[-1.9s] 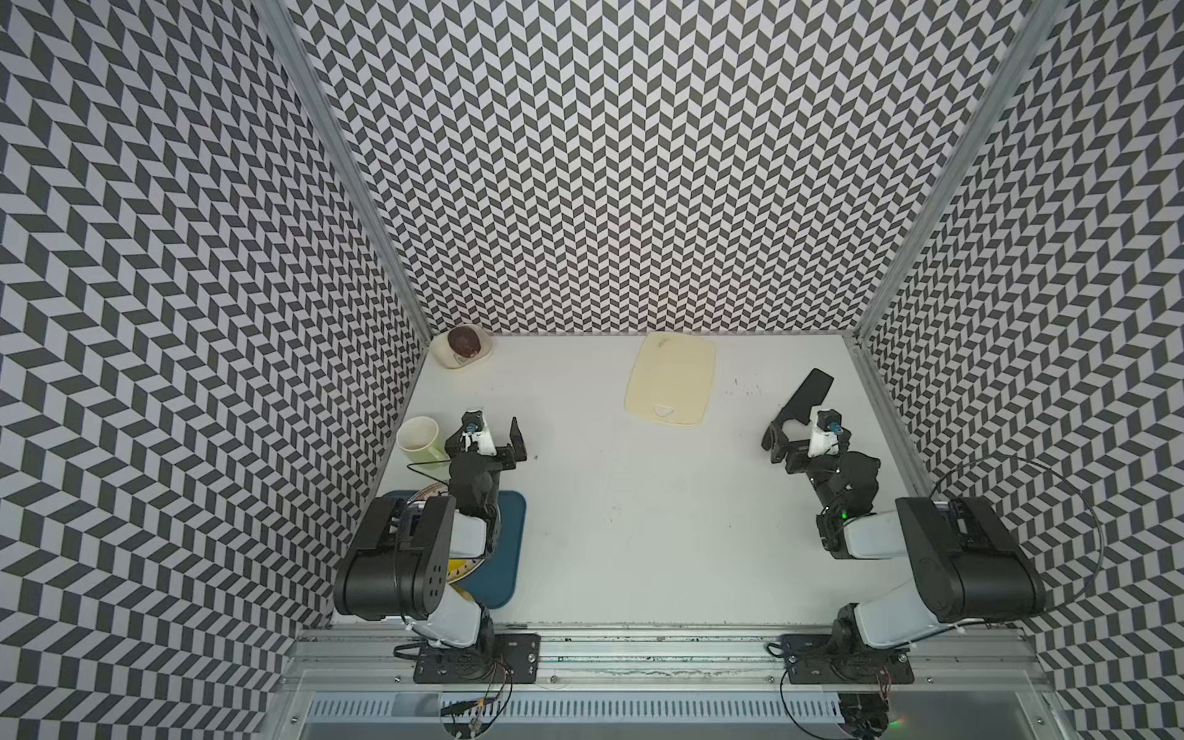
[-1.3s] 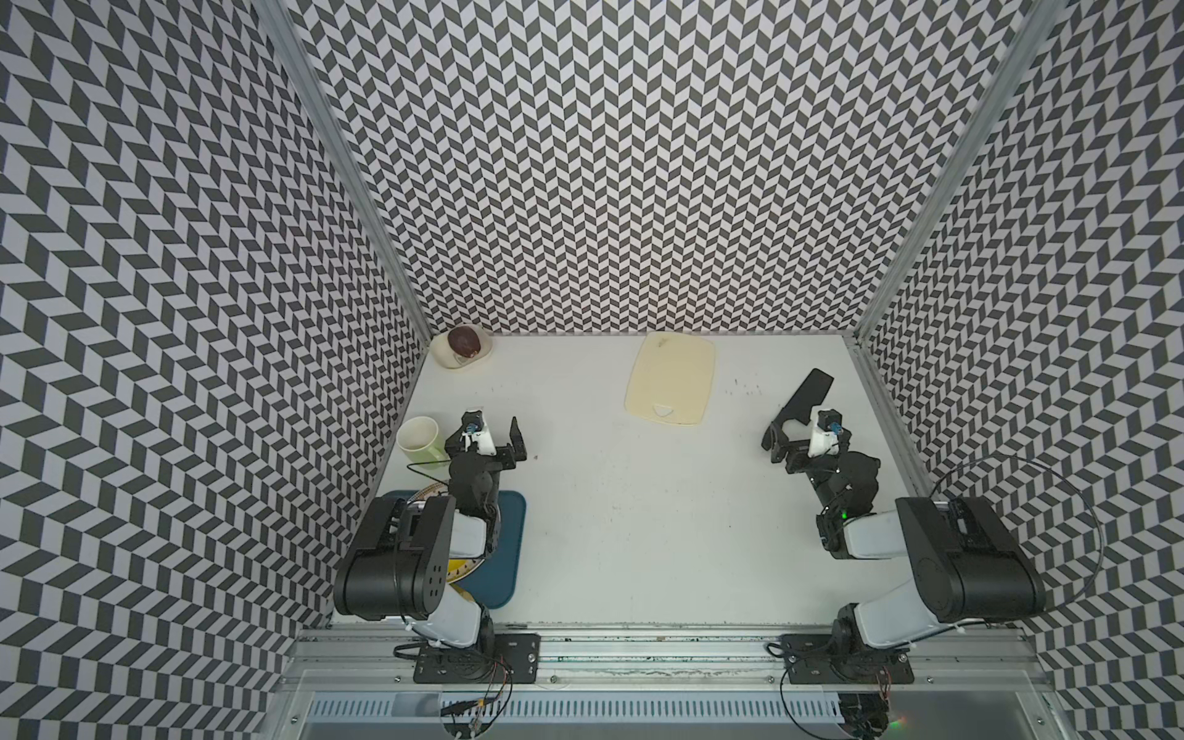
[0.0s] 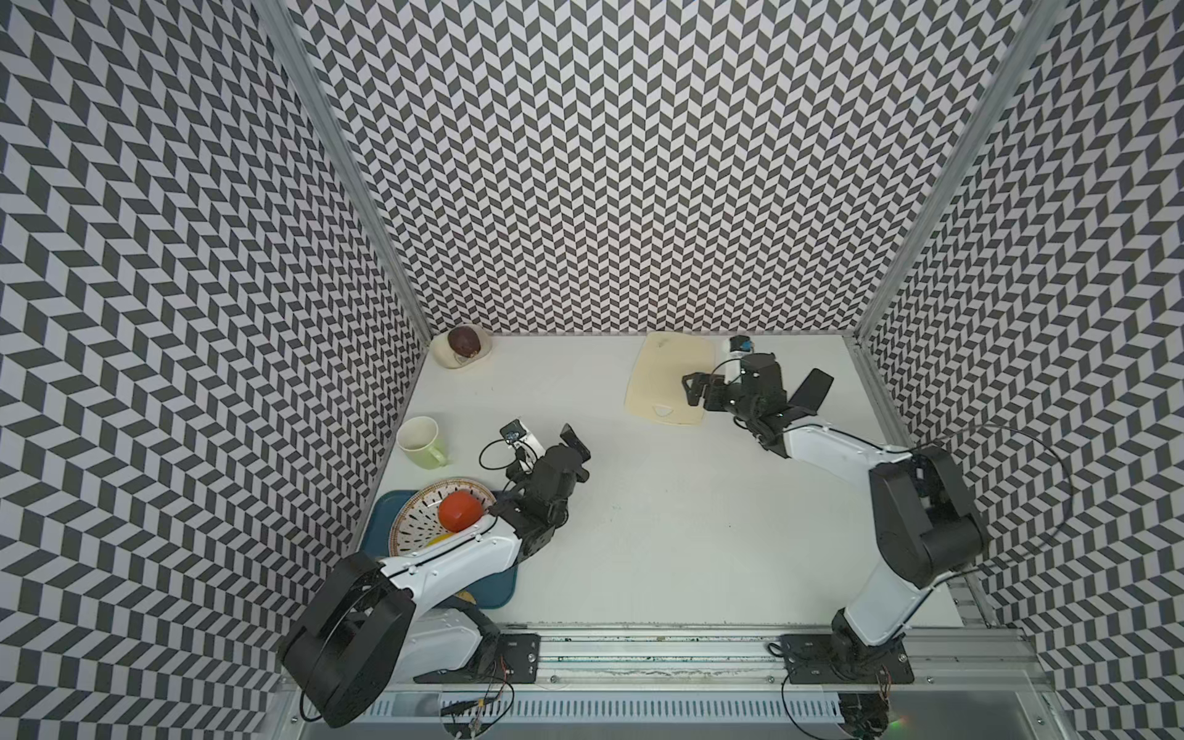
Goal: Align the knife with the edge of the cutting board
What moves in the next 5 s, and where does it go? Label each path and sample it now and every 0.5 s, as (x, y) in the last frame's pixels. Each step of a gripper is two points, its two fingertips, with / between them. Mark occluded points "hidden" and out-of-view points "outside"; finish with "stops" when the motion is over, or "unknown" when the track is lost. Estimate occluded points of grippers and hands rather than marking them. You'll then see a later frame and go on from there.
pale yellow cutting board: (672, 377) (672, 377) (660, 392) (653, 407) (649, 416) (649, 420) (647, 431) (646, 442) (647, 447) stops
robot's left gripper: (528, 451)/(567, 426) (538, 454)/(579, 432) (516, 451)/(555, 423) (514, 451)/(554, 424) (559, 449)/(600, 433) (588, 447)/(623, 431) (590, 443)/(625, 425) (573, 443)/(610, 426) (572, 444)/(609, 428) (577, 441)/(614, 427) (585, 435)/(622, 422)
robot's right gripper: (684, 379)/(720, 382) (634, 410)/(668, 403) (599, 441)/(632, 428) (602, 431)/(637, 422) (664, 353)/(698, 355) (660, 370)/(691, 370) (663, 386)/(695, 386) (666, 422)/(700, 425) (671, 444)/(705, 450) (676, 446)/(710, 453) (681, 448)/(716, 457)

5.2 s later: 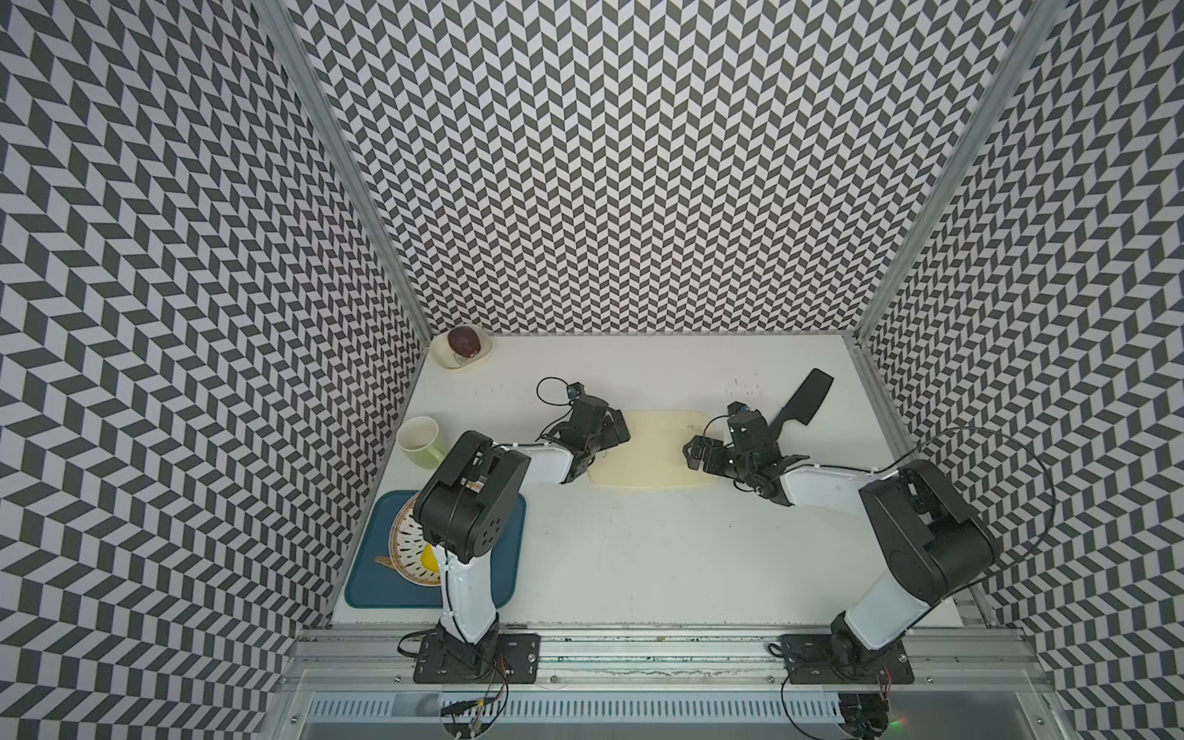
black knife: (797, 405) (797, 405) (797, 405) (797, 405) (796, 405) (789, 408) (775, 417) (757, 434) (746, 444) stops
robot's left gripper: (588, 433)/(625, 421) (589, 433)/(627, 421) (577, 424)/(620, 411) (602, 445)/(649, 444) (638, 466)/(681, 480) (637, 469)/(679, 482) (610, 473)/(652, 476) stops
robot's right gripper: (683, 450)/(719, 459) (688, 452)/(724, 461) (716, 408)/(756, 420) (764, 402)/(795, 416) (765, 421)/(794, 434) (767, 424)/(786, 431) (751, 441)/(764, 444) (731, 472)/(751, 475) (731, 447)/(749, 450) (733, 462)/(749, 464) (741, 473)/(752, 475)

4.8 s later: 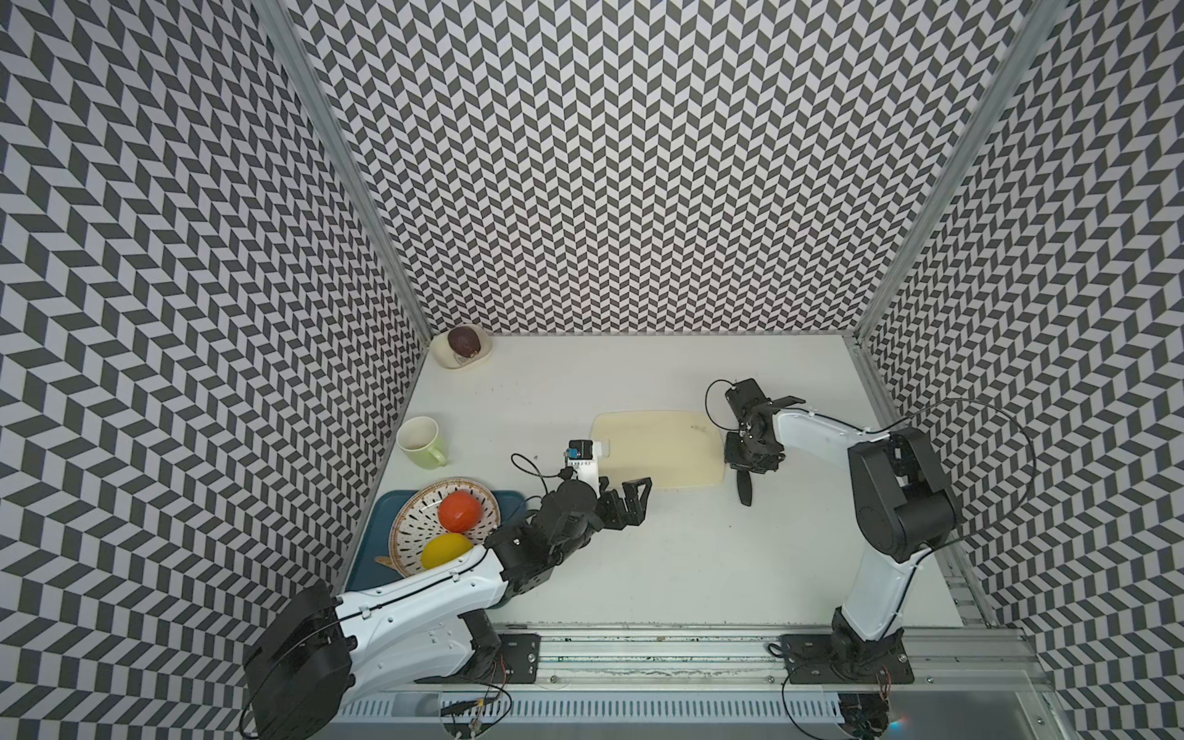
black knife: (744, 444) (746, 449) (747, 451) (748, 451) (728, 458) (707, 467) stops
robot's right gripper: (736, 465)/(747, 467) (739, 472)/(755, 475) (740, 472)/(751, 474) (742, 472)/(752, 474) (726, 479)/(737, 480) (694, 485)/(704, 486) (696, 499)/(707, 500) (689, 490)/(699, 491) (691, 493)/(702, 494) (686, 493)/(707, 495) (677, 484)/(711, 487)

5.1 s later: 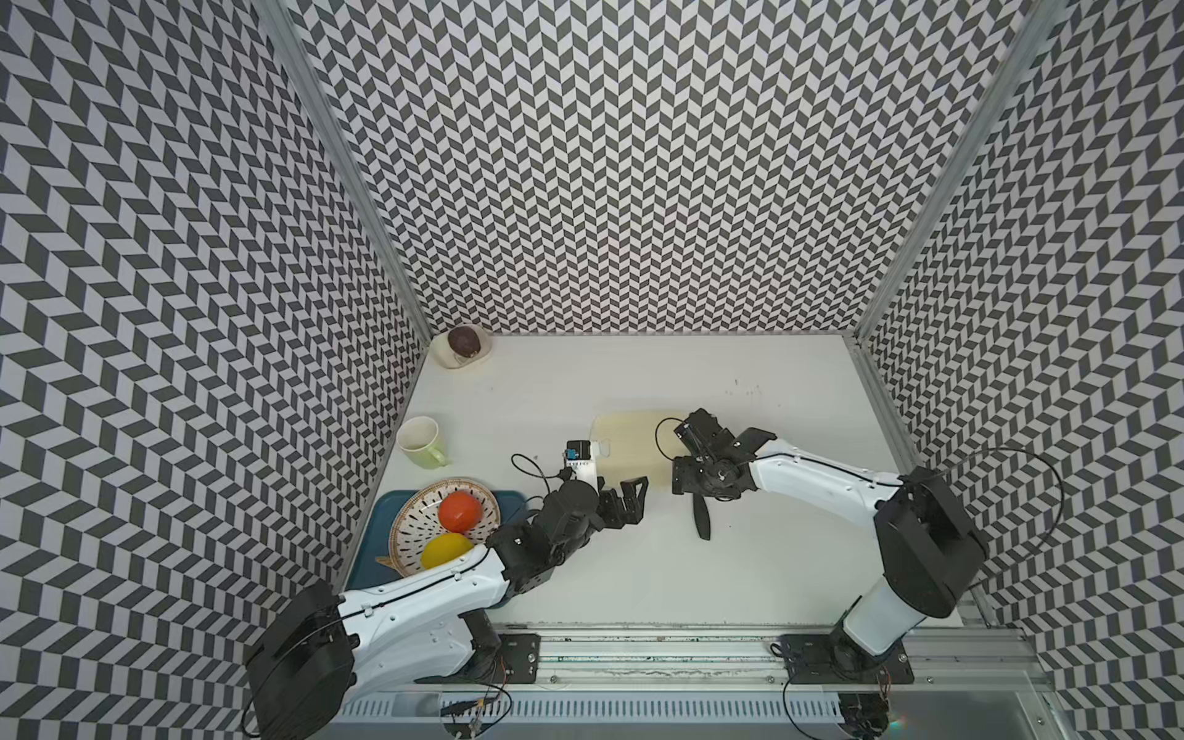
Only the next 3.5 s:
robot's left gripper: (604, 480)/(647, 481) (595, 475)/(639, 474) (559, 457)/(603, 442) (464, 407)/(511, 383) (449, 431)/(494, 410) (460, 428)/(504, 413) (465, 425)/(510, 414) (465, 433)/(512, 425)
robot's right gripper: (676, 482)/(714, 486) (686, 462)/(730, 468) (707, 427)/(753, 432) (773, 413)/(820, 428) (794, 419)/(843, 430) (800, 428)/(848, 438) (790, 420)/(838, 427) (792, 417)/(840, 425)

